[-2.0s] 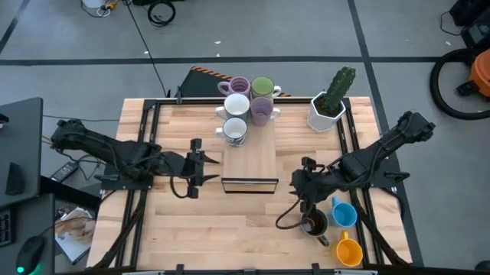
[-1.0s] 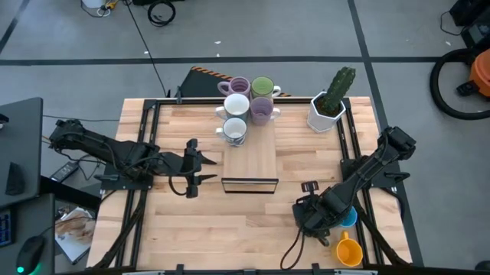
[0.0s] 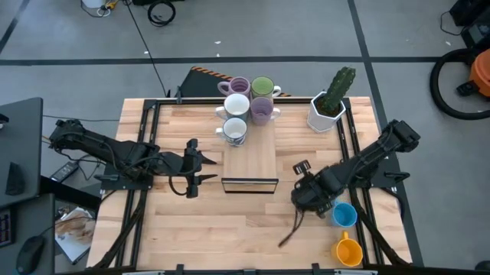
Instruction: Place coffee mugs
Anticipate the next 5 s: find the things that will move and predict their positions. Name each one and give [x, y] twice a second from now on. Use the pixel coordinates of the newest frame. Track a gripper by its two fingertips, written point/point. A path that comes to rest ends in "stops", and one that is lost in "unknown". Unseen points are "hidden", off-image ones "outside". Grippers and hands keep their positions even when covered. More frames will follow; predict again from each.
dark grey mug: [315, 200] [312, 182] [309, 170] [308, 169] [308, 169] [308, 169] [308, 169] [305, 164] [299, 152] [288, 143] [273, 137]
robot's right gripper: [305, 188]/[304, 185] [307, 173]/[306, 170] [304, 164]/[302, 158] [307, 163]/[305, 152] [302, 179]/[305, 168] [299, 182]/[302, 174] [301, 181]/[302, 178] [302, 175]/[301, 173] [301, 164]/[301, 161] [290, 158]/[290, 155] [275, 154]/[274, 151]

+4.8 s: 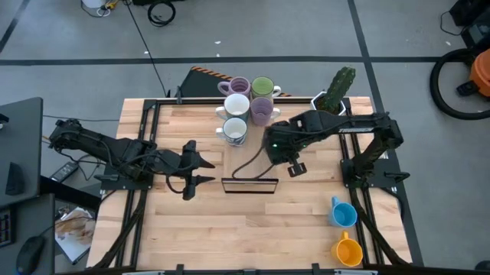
dark grey mug: [278, 139] [268, 135] [264, 132] [262, 130] stops
robot's left gripper: [215, 168]/[215, 179] [215, 166]/[216, 177] [215, 165]/[216, 176] [215, 166]/[216, 176] [215, 166]/[216, 176] [217, 157]/[220, 168] [217, 160]/[219, 171] [217, 163]/[218, 174] [217, 166]/[218, 177] [218, 164]/[218, 175] [221, 154]/[222, 165]
robot's right gripper: [280, 157]/[279, 154] [271, 150]/[270, 148] [267, 149]/[266, 146] [265, 146]/[263, 140] [264, 142]/[263, 134] [266, 144]/[264, 136] [281, 175]/[279, 167] [309, 201]/[309, 192] [324, 215]/[329, 208] [331, 224]/[341, 216] [329, 220]/[333, 216]

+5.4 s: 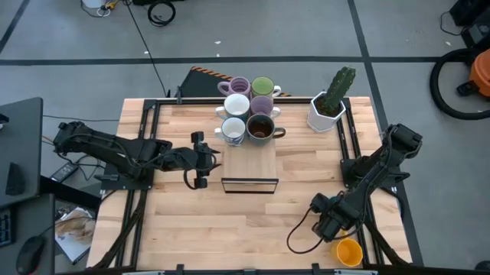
blue mug: hidden [325, 199] [306, 170] [284, 154] [269, 156] hidden hidden hidden hidden [256, 159] [250, 158]
robot's left gripper: [220, 153]/[221, 164] [220, 153]/[221, 164] [221, 160]/[221, 171] [219, 174]/[218, 185] [217, 172]/[217, 183] [223, 160]/[225, 171] [238, 150]/[242, 165] [242, 153]/[244, 164] [242, 158]/[243, 162] [241, 158]/[242, 162] [236, 157]/[236, 161]
robot's right gripper: [328, 218]/[329, 217] [319, 208]/[320, 206] [309, 179]/[309, 176] [285, 168]/[284, 166] [267, 171]/[266, 169] [263, 170]/[263, 168] [261, 171]/[261, 168] [259, 173]/[258, 171] [259, 174]/[258, 170] [259, 174]/[257, 165] [265, 168]/[264, 157]

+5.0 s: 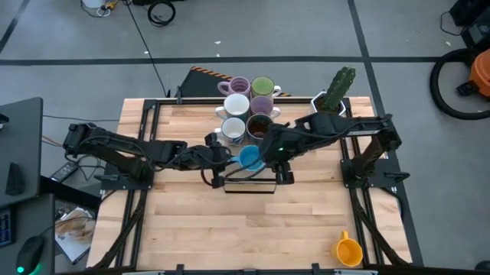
blue mug: [250, 158] [243, 157] [237, 155] [233, 153] stops
robot's left gripper: [236, 157]/[236, 161] [228, 156]/[229, 159] [222, 155]/[223, 158] [219, 154]/[220, 158] [218, 152]/[220, 159] [215, 149]/[216, 157] [212, 153]/[213, 161] stops
robot's right gripper: [265, 168]/[264, 157] [275, 169]/[273, 157] [277, 173]/[276, 161] [278, 173]/[276, 161] [279, 176]/[277, 164] [278, 175]/[277, 163] [288, 196]/[288, 185] [308, 229]/[309, 218] [337, 248]/[334, 239] [343, 250]/[339, 242] [339, 247]/[337, 244]

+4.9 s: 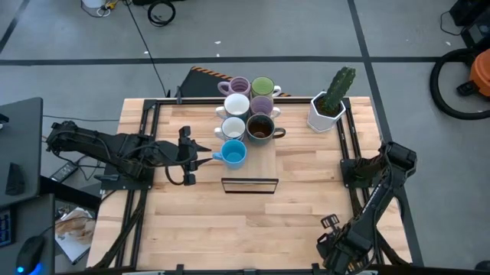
yellow mug: hidden [331, 240] [324, 223] [311, 194] [297, 170] [281, 160] [272, 161] [268, 161] stops
robot's right gripper: [340, 248]/[338, 244] [333, 237]/[333, 235] [321, 215]/[322, 213] [317, 187]/[318, 186] [306, 162]/[307, 161] [286, 150]/[287, 149] [277, 153]/[277, 152] [273, 154]/[274, 152] [273, 152]/[274, 150] [271, 152]/[272, 148] [278, 144]/[279, 139]

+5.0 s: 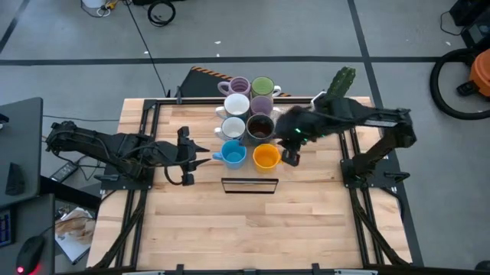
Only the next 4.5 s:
robot's left gripper: [210, 151]/[211, 159] [203, 151]/[204, 159] [198, 149]/[200, 156] [191, 142]/[193, 148] [187, 145]/[189, 151] [189, 150]/[190, 157] stops
robot's right gripper: [278, 144]/[279, 139] [297, 158]/[298, 152] [298, 159]/[298, 154] [303, 149]/[304, 147] stops

